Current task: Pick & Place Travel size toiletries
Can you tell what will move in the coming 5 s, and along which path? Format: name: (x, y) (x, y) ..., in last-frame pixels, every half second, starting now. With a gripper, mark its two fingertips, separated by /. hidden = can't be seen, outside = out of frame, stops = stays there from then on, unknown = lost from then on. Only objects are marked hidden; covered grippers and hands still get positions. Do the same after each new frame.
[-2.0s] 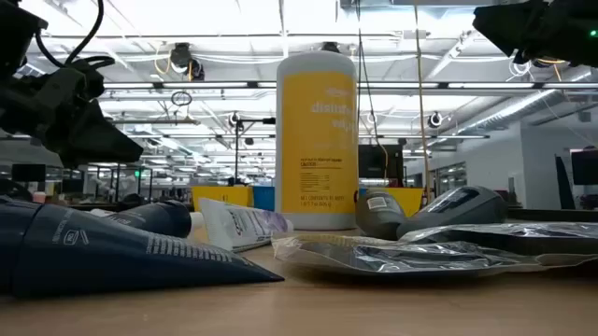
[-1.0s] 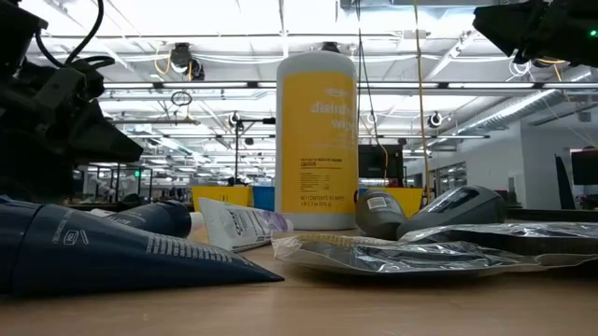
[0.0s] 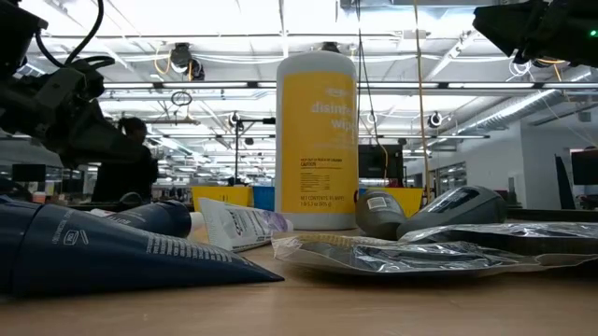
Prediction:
robot's left gripper: (142, 157)/(143, 151) (142, 157)/(143, 151) (143, 155)/(142, 153) (149, 143)/(150, 137) (158, 110)/(160, 102) (157, 112)/(160, 104) stops
robot's right gripper: (472, 28)/(471, 35) (472, 28)/(471, 35) (472, 28)/(471, 35) (476, 20)/(471, 34) (469, 34)/(459, 49) (461, 102)/(445, 114) (476, 139)/(449, 148) (506, 168)/(458, 178) (503, 192)/(455, 196) (499, 222)/(450, 218) (494, 217)/(465, 217)

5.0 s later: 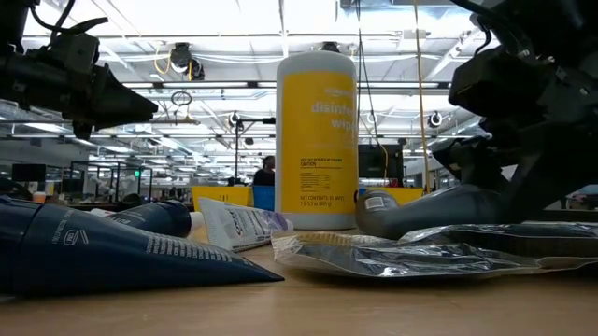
gray tube: (445, 212) (430, 178) (421, 157) (400, 179) (351, 214) (351, 214) (351, 214) (351, 214) (357, 213) (362, 212) (362, 212)
robot's left gripper: (156, 115)/(159, 108) (156, 115)/(159, 108) (156, 115)/(159, 108) (156, 115)/(159, 108) (158, 114)/(159, 106) (159, 116)/(154, 103) (234, 116)/(228, 104) (284, 171)/(281, 164) (285, 197)/(283, 194) (296, 184)/(294, 179) (301, 179)/(299, 173)
robot's right gripper: (494, 217)/(465, 217) (489, 209)/(461, 210) (466, 117)/(443, 127) (466, 131)/(455, 135) (467, 161)/(445, 168) (453, 168)/(425, 177) (447, 161)/(422, 173) (456, 166)/(427, 178) (438, 209)/(408, 215) (401, 216)/(374, 221) (391, 215)/(367, 220)

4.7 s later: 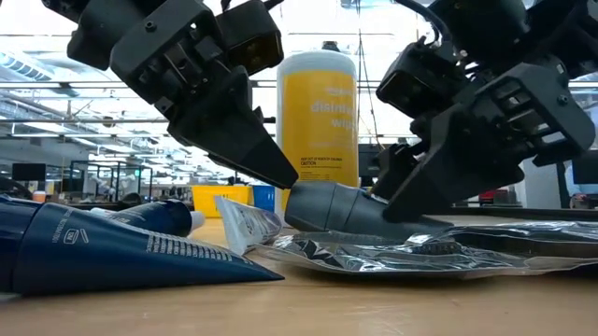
gray tube: (363, 212) (361, 212) (337, 213) (354, 211) (370, 157) (396, 123) (420, 105) hidden hidden hidden hidden
gray tube: (380, 215) (380, 215) hidden hidden (354, 212) stops
white toothpaste tube: (247, 226) (247, 226) (224, 229) stops
robot's left gripper: (296, 184)/(294, 179) (308, 171)/(307, 164) (307, 174)/(306, 168) (303, 169)/(305, 167) (286, 150)/(289, 148) (283, 153)/(286, 152) (291, 150)/(296, 149) (295, 147)/(300, 145) (295, 147)/(300, 145) (297, 145)/(302, 142) (299, 144)/(304, 141)
robot's right gripper: (392, 213)/(367, 219) (390, 224)/(367, 228) (378, 235)/(362, 237) (386, 227)/(367, 230) (395, 164)/(374, 172) (424, 117)/(409, 125) (422, 105)/(421, 107) (386, 128)/(393, 124) (360, 152)/(369, 151) (345, 163)/(355, 163) (340, 151)/(354, 153)

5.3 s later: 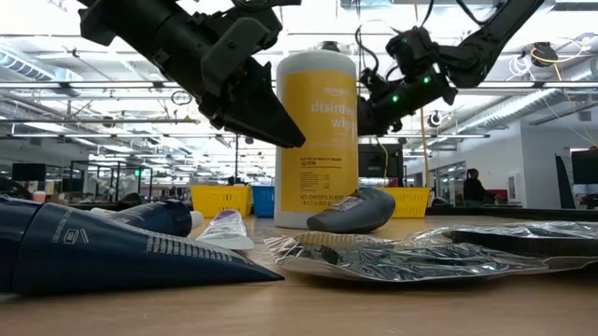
robot's left gripper: (298, 145)/(303, 142) (299, 148)/(305, 146) (298, 150)/(304, 148) (299, 150)/(305, 147) (308, 144)/(312, 138) (326, 164)/(332, 158) (327, 198)/(333, 193) (340, 209)/(347, 204) (343, 203)/(351, 198) stops
robot's right gripper: (341, 128)/(355, 131) (342, 127)/(356, 128) (342, 128)/(355, 130) (358, 134)/(368, 135) (390, 137)/(389, 141) (408, 144)/(396, 149) (412, 160)/(396, 163) (408, 194)/(390, 191) (404, 192)/(387, 188) (428, 193)/(404, 194) (411, 188)/(387, 182)

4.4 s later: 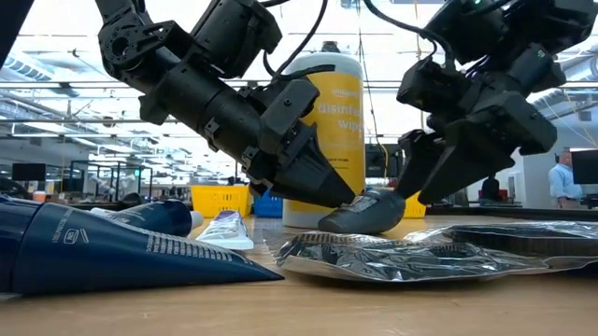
gray tube: (364, 213) (364, 213) (364, 213) (365, 213) (369, 212) (385, 195) (407, 171) (431, 145) (406, 130) (380, 130) hidden
robot's left gripper: (344, 202)/(351, 197) (345, 202)/(352, 196) (348, 199)/(355, 193) (349, 198)/(356, 192) (348, 199)/(355, 193) (350, 195)/(356, 189) (348, 196)/(355, 190) (350, 194)/(356, 188) (350, 193)/(356, 187) (353, 188)/(360, 181) (356, 183)/(363, 176)
robot's right gripper: (423, 196)/(401, 196) (415, 189)/(391, 184) (407, 195)/(381, 188) (404, 228)/(375, 216) (398, 225)/(377, 219) (410, 208)/(388, 206) (457, 159)/(433, 166) (459, 145)/(450, 147) (418, 134)/(420, 133) (387, 127)/(394, 127) (367, 152)/(376, 152)

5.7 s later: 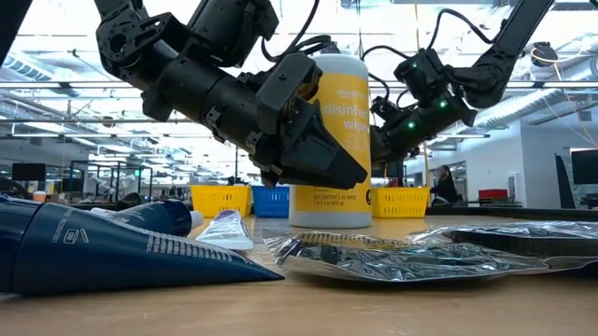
robot's left gripper: (357, 183)/(363, 176) (357, 182)/(363, 175) (358, 181)/(364, 174) (357, 181)/(364, 174) (358, 181)/(363, 174) (359, 181)/(364, 173) (359, 180)/(364, 172) (369, 161)/(374, 151) stops
robot's right gripper: (358, 159)/(368, 159) (353, 154)/(362, 155) (348, 174)/(359, 175) (345, 174)/(358, 174) (349, 152)/(362, 153) (381, 123)/(388, 127) (447, 119)/(434, 130) (554, 138)/(513, 154) outside/(572, 172) outside outside

